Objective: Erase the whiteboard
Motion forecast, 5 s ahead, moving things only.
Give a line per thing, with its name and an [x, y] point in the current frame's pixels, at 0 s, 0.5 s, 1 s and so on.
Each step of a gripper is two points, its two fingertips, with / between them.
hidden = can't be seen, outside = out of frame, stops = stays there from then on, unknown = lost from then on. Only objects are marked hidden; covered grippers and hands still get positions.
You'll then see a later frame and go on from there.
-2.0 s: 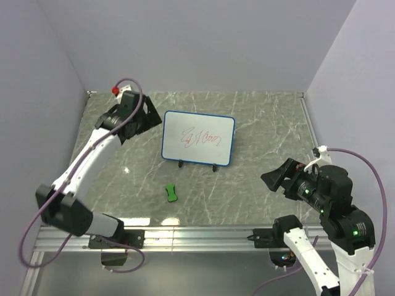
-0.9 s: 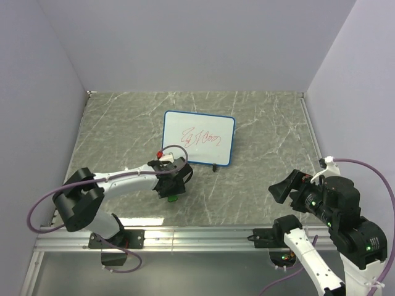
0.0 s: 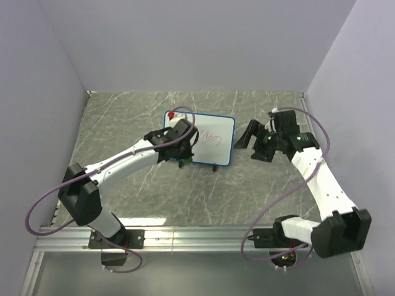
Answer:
green bone-shaped eraser: [186, 157] [198, 153] [204, 151] [216, 143] [220, 138] hidden hidden hidden [189, 127] [208, 124] [202, 116]
blue-framed whiteboard: [198, 139] [198, 139] [198, 139] [198, 139] [196, 134] [195, 133] [196, 130] [197, 128] [199, 124] stops
robot's left gripper: [187, 155]/[188, 154] [200, 152]/[200, 152] [205, 151]/[206, 151] [219, 142]/[219, 142] [223, 138]/[224, 138] [214, 139]/[215, 139] [192, 137]/[192, 137] [212, 146]/[213, 146] [190, 128]/[190, 128] [208, 125]/[209, 125] [193, 115]/[193, 115]
robot's right gripper: [236, 147]/[252, 156] [231, 128]/[240, 137] [228, 131]/[235, 136] [228, 126]/[230, 129] [226, 128]/[226, 128] [225, 131]/[225, 131] [225, 130]/[225, 130] [226, 130]/[226, 130] [226, 127]/[227, 127] [226, 126]/[226, 127] [223, 126]/[223, 126]

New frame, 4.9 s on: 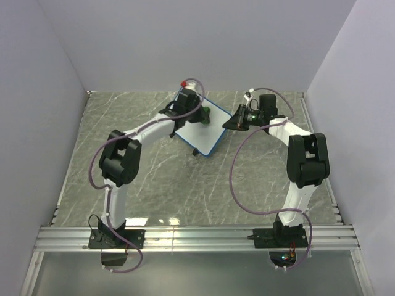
green bone-shaped eraser: [206, 115] [181, 118] [191, 113] [192, 106] [183, 105] [197, 107] [206, 103] [202, 99] [206, 95] [210, 98] [203, 98]
blue-framed whiteboard: [199, 121] [199, 120] [198, 119] [198, 118] [199, 117] [202, 115] [206, 114] [207, 115] stops
robot's left gripper: [205, 116]/[205, 116] [172, 121]/[172, 120] [209, 112]/[210, 111] [192, 108]/[192, 108] [178, 107]/[179, 107] [199, 111]/[199, 111] [211, 101]/[212, 101] [194, 101]/[194, 101] [207, 96]/[208, 96] [219, 101]/[220, 101] [195, 100]/[195, 100]
robot's right gripper: [224, 127]/[224, 127] [222, 125]/[222, 125] [221, 125]/[222, 125] [221, 127]/[221, 127] [220, 129]/[220, 129] [220, 131]/[220, 131] [220, 132]/[220, 132] [220, 134]/[220, 134] [219, 136]/[220, 136] stops

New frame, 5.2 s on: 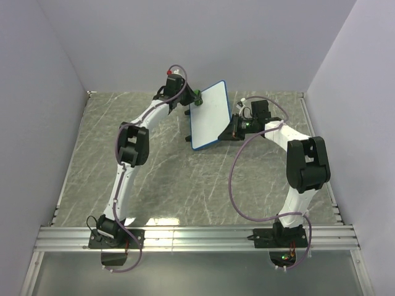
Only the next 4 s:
green bone-shaped eraser: [197, 97] [212, 98] [210, 101] [194, 100] [172, 116] [163, 150] stops
robot's left gripper: [199, 99]/[199, 99] [216, 97]/[216, 97] [215, 105]/[216, 105] [191, 91]/[191, 91] [170, 120]/[171, 120] [151, 155]/[166, 150] [144, 145]/[164, 138] [140, 141]/[162, 133] [131, 161]/[152, 151]
robot's right gripper: [219, 139]/[219, 139] [219, 138]/[219, 138] [218, 138]/[218, 138] [214, 138]/[218, 141] [215, 131]/[226, 137] [224, 135]/[235, 139] [232, 140]/[245, 143] [241, 159]/[254, 162] [244, 179]/[256, 181]

